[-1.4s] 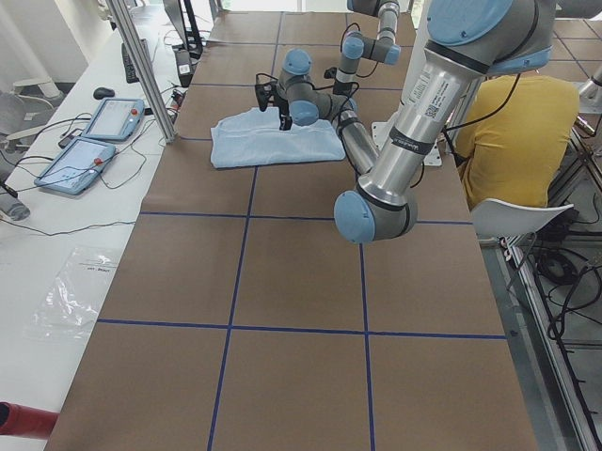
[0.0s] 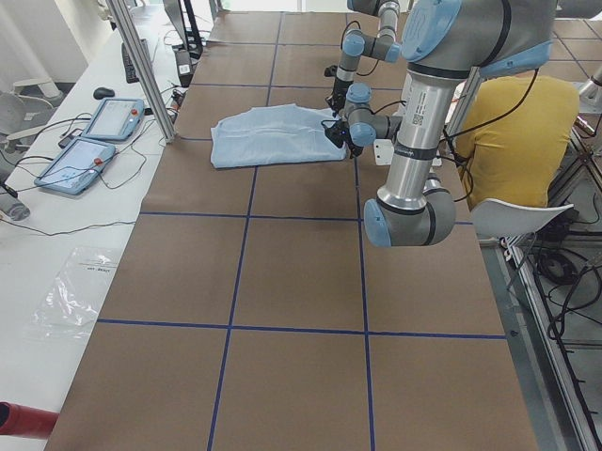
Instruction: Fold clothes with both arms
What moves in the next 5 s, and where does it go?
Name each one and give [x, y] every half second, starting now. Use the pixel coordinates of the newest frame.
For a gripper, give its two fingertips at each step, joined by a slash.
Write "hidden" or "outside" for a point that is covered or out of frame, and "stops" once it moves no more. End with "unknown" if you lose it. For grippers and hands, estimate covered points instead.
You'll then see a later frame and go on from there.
light blue shirt: [277, 137] [276, 136] [276, 136] [275, 136] [274, 137] [272, 138] [268, 137] stops
robot's left gripper: [350, 158]/[338, 146] [348, 158]/[341, 150] [346, 148]/[346, 148] [353, 130]/[353, 130] [334, 117]/[334, 117] [277, 127]/[277, 127] [244, 147]/[244, 147] [224, 166]/[221, 157] [217, 172]/[214, 151] [203, 204]/[212, 183] [176, 258]/[197, 237]
robot's right gripper: [334, 118]/[334, 118] [334, 118]/[335, 118] [334, 117]/[334, 117] [339, 103]/[340, 103] [324, 84]/[324, 84] [280, 92]/[281, 92] [252, 115]/[252, 115] [234, 115]/[243, 113] [231, 94]/[245, 89] [243, 58]/[251, 52] [257, 23]/[260, 15]

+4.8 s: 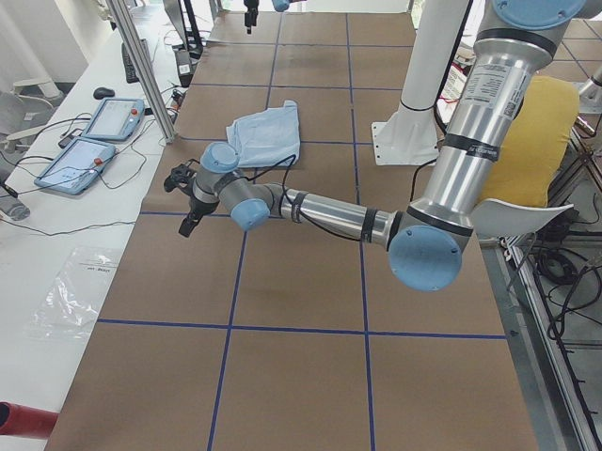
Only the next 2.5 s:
robot's left gripper: [186, 235]/[202, 214] [181, 288]/[204, 263] [212, 295]/[230, 267] [227, 297]/[243, 267] stops
robot's right gripper: [250, 36]/[255, 29] [270, 13]/[271, 6] [289, 12]/[290, 4] [296, 14]/[297, 6] stops

